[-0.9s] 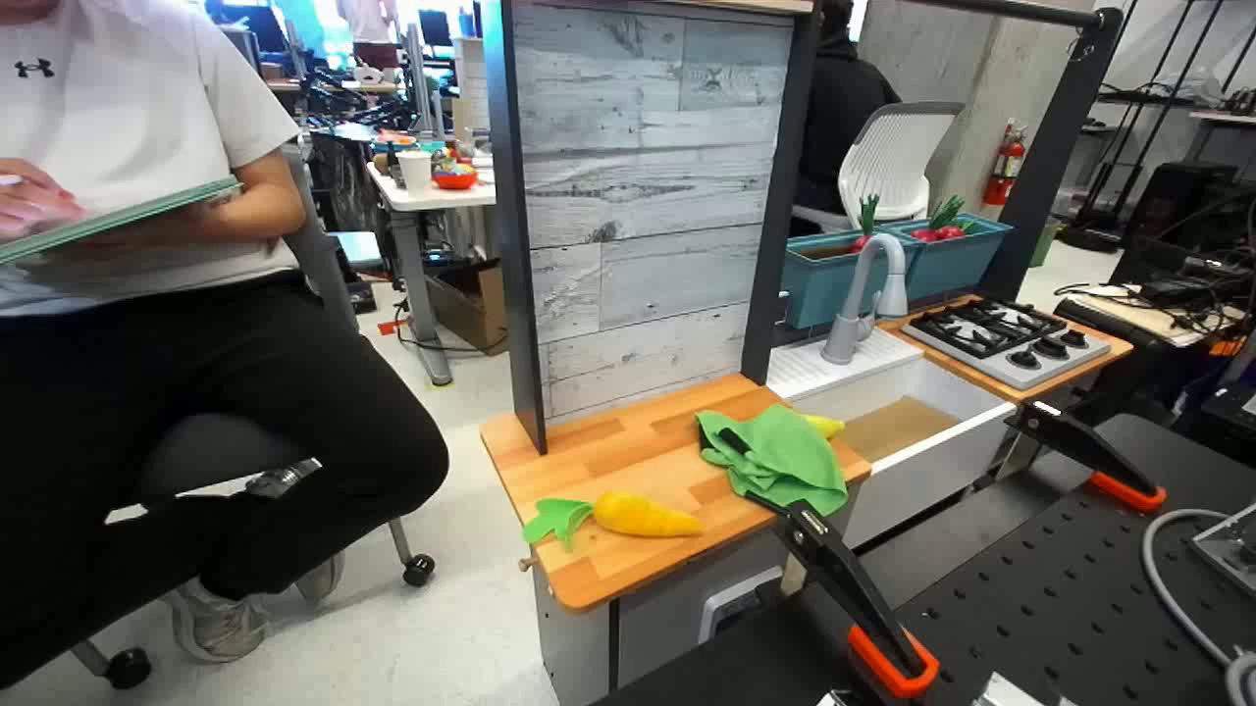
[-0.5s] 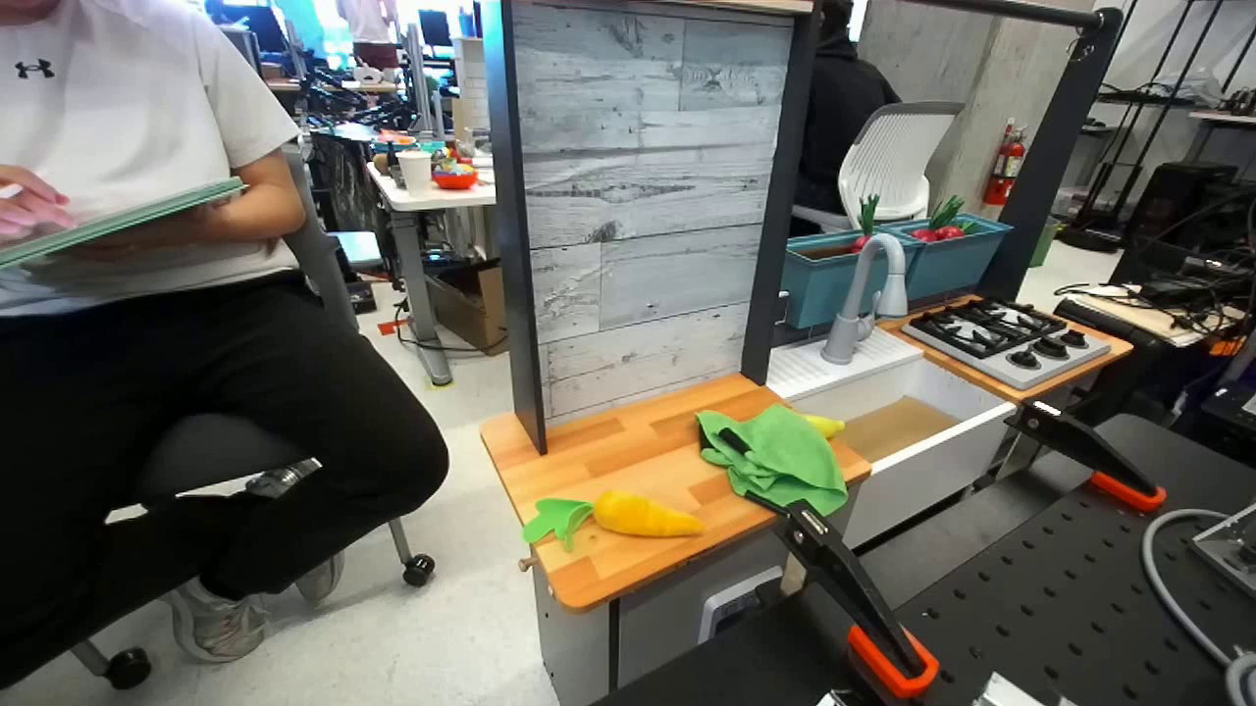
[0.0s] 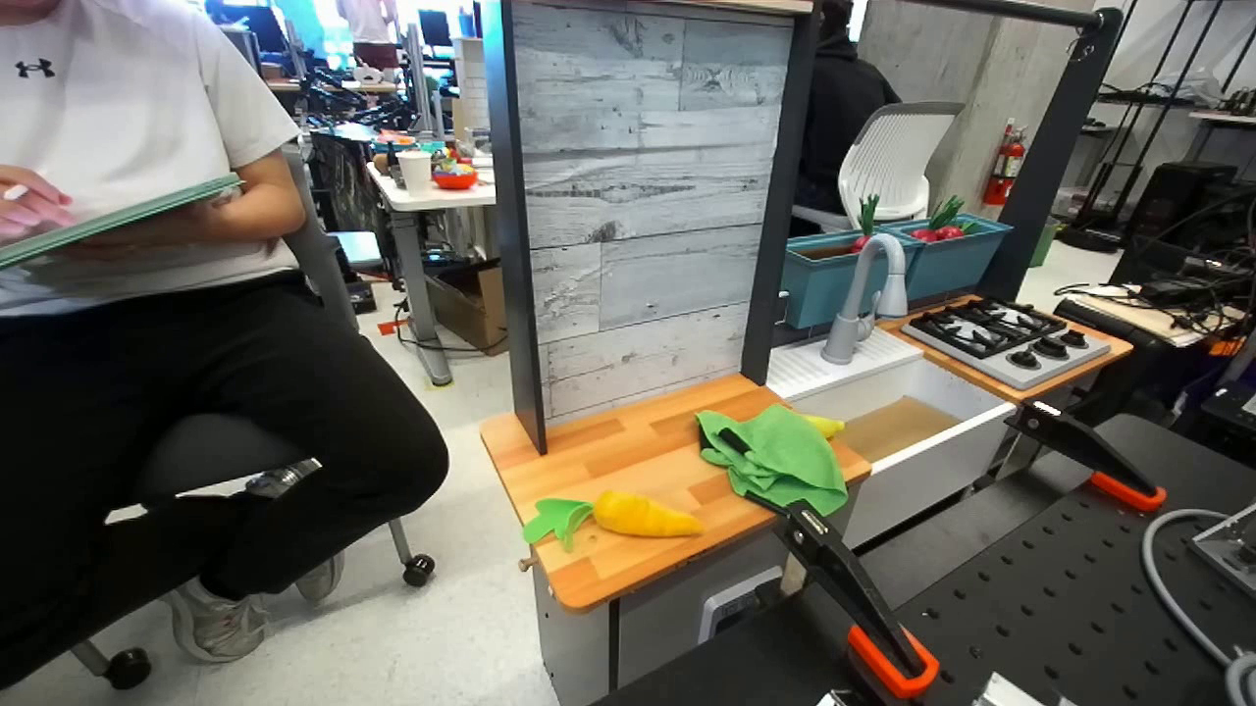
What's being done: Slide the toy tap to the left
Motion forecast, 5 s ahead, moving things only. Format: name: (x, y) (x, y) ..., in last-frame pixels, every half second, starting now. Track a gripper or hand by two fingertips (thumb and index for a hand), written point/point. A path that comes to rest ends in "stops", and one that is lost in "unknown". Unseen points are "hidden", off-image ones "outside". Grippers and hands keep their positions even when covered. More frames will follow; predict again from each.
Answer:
human hand on the left: (35, 212)/(69, 202) (43, 208)/(76, 204) (43, 208)/(76, 204) (52, 199)/(100, 189) (33, 208)/(67, 198) (32, 208)/(66, 201) (31, 208)/(65, 204) (27, 208)/(61, 206) (17, 211)/(40, 208) (22, 202)/(42, 200) (32, 205)/(52, 200)
gripper: outside (1203, 103)/(1102, 96) (1194, 106)/(1093, 100) (1174, 148)/(1072, 144) (1104, 209)/(1010, 207) (1034, 247)/(952, 245) (985, 271)/(911, 267) (946, 283)/(877, 278) (919, 295)/(887, 293) (910, 295)/(889, 293) (900, 297)/(879, 294)

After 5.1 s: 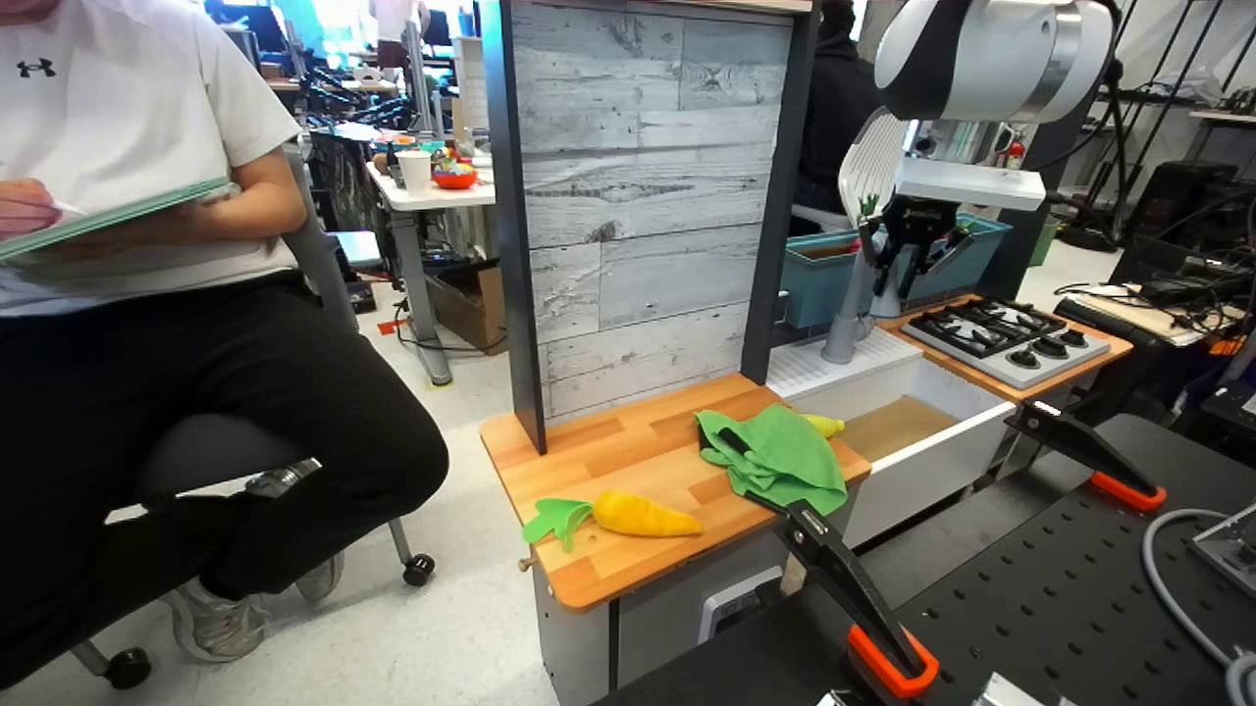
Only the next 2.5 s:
gripper: (899, 296)/(878, 294) (886, 294)/(865, 292) (823, 310)/(804, 305) (819, 321)/(799, 316) (825, 323)/(806, 318) (860, 319)/(838, 315)

